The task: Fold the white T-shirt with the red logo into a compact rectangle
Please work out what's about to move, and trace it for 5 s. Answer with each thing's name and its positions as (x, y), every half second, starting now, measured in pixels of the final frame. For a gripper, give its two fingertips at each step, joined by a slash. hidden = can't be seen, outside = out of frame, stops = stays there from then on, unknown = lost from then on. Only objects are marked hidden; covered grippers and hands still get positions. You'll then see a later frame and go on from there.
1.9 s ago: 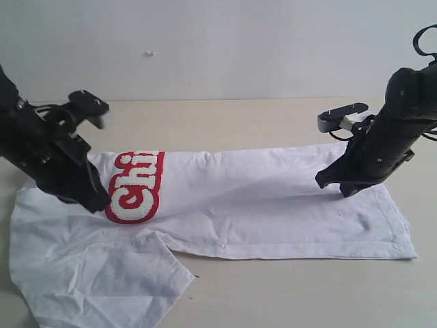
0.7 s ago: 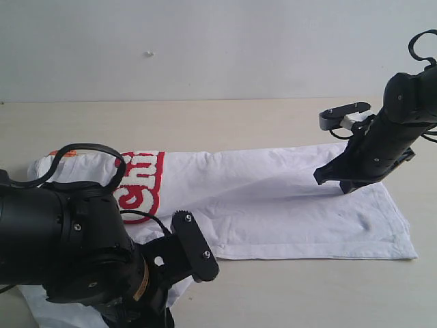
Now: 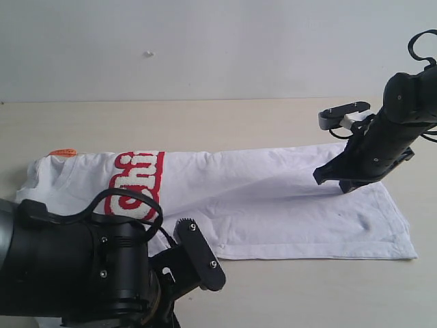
white T-shirt with red logo: (197, 224) (197, 224) (198, 221) (198, 221) (198, 221) (198, 221) (198, 221) (198, 221) (198, 221) (199, 220) (206, 214)
robot's left gripper: (146, 301)/outside (144, 309)/(145, 311) (135, 204)/(135, 206) (147, 183)/(146, 185) (141, 157)/(130, 190) (147, 118)/(140, 152) (135, 130)/(136, 158) (120, 199)/(134, 223) (128, 277)/(147, 327) (119, 289)/outside (111, 287)/(111, 289)

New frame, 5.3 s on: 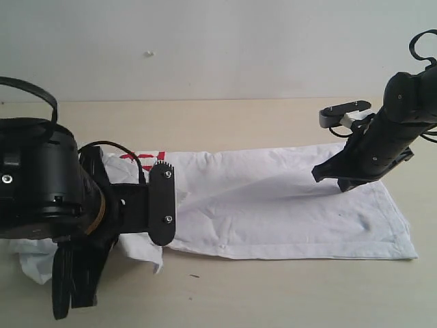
robot's left gripper: (107, 235)/(107, 238) (120, 155)/(120, 191) (118, 193)/(124, 230) (124, 214)/(129, 260) (126, 198)/(121, 242) (132, 192)/(131, 198) (114, 174)/(122, 210) (111, 211)/(123, 245) (108, 219)/(108, 221) (120, 169)/(121, 172) (121, 151)/(127, 171)

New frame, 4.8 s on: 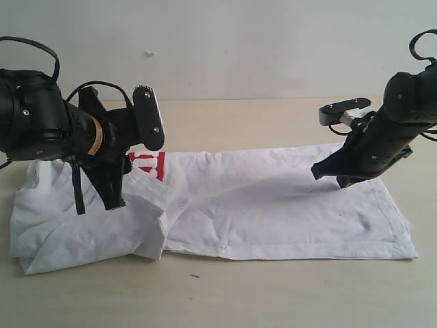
white T-shirt with red logo: (210, 206) (210, 206) (212, 203) (214, 201) stops
robot's left gripper: (122, 147)/(128, 170) (122, 185)/(128, 210) (137, 198)/(137, 223) (133, 198)/(133, 201) (139, 180)/(139, 182) (131, 166)/(129, 182) (147, 155)/(146, 163) (149, 152)/(148, 184) (139, 139)/(142, 163) (133, 145)/(139, 179) (137, 136)/(147, 170)
robot's right gripper: (339, 184)/(339, 184) (339, 184)/(339, 183) (339, 184)/(339, 183) (339, 183)/(339, 183) (339, 183)/(339, 183) (339, 183)/(339, 183) (339, 184)/(339, 184) (339, 184)/(339, 184) (339, 184)/(339, 184) (339, 183)/(339, 183) (292, 130)/(293, 130)

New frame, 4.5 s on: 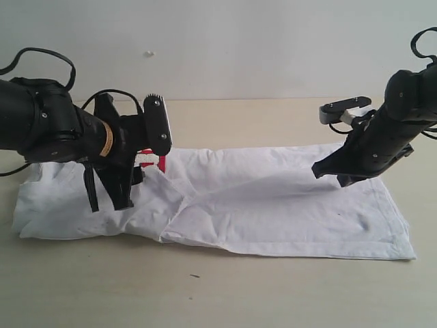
white T-shirt with red logo: (216, 199) (216, 199) (216, 199) (216, 199) (216, 199) (216, 199) (216, 199) (216, 199) (216, 199) (213, 202) (207, 209)
robot's left gripper: (133, 145)/(139, 179) (137, 136)/(147, 170) (137, 142)/(145, 169) (124, 130)/(138, 159) (93, 143)/(115, 163) (100, 146)/(111, 152) (124, 170)/(125, 170) (125, 184)/(129, 186) (111, 159)/(112, 159) (87, 227)/(98, 249) (73, 265)/(82, 289)
robot's right gripper: (339, 183)/(339, 183) (292, 130)/(293, 130) (189, 194)/(190, 194) (179, 208)/(179, 208) (171, 205)/(171, 205) (168, 207)/(168, 207) (173, 207)/(173, 207) (173, 209)/(173, 209) (172, 210)/(172, 210) (169, 214)/(170, 214) (182, 161)/(183, 161)

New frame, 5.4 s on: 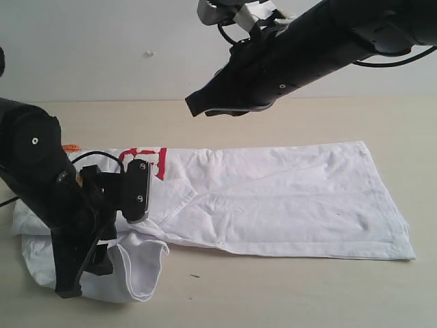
white T-shirt with red logo: (204, 212) (204, 213) (206, 211) (215, 200) stops
robot's left gripper: (112, 239)/(107, 275) (125, 264)/(115, 294) (94, 269)/(93, 271) (101, 161)/(100, 163) (131, 149)/(131, 150) (137, 128)/(135, 151) (139, 105)/(144, 138) (121, 123)/(141, 145) (114, 130)/(122, 138) (120, 146)/(120, 146) (113, 199)/(113, 199)
robot's right gripper: (201, 108)/(202, 108) (202, 107)/(202, 107) (202, 108)/(202, 108) (202, 108)/(202, 108) (202, 107)/(202, 106) (202, 106)/(202, 105) (202, 115)/(202, 115) (201, 129)/(202, 129) (214, 131)/(214, 131) (325, 121)/(326, 121) (366, 177)/(366, 177)

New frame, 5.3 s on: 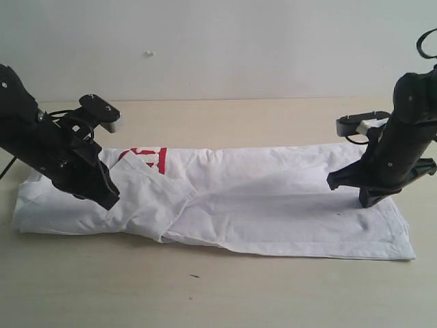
white T-shirt with red logo: (217, 198) (218, 200) (218, 201) (218, 202) (218, 202) (217, 204) (208, 215) (202, 223) stops
robot's left gripper: (115, 199)/(115, 200) (48, 170)/(53, 170) (79, 170)/(83, 169) (71, 225)/(71, 225) (116, 195)/(117, 195) (133, 229)/(133, 229) (99, 261)/(99, 261) (60, 181)/(61, 182) outside/(21, 186) (10, 204)/(32, 197) (13, 209)/(33, 202)
robot's right gripper: (361, 201)/(361, 201) (368, 199)/(369, 199) (363, 190)/(363, 189) (358, 196)/(358, 196) (349, 182)/(349, 182) (347, 181)/(348, 181) (345, 187)/(346, 187) (354, 217)/(354, 217) (342, 200)/(343, 200) stops

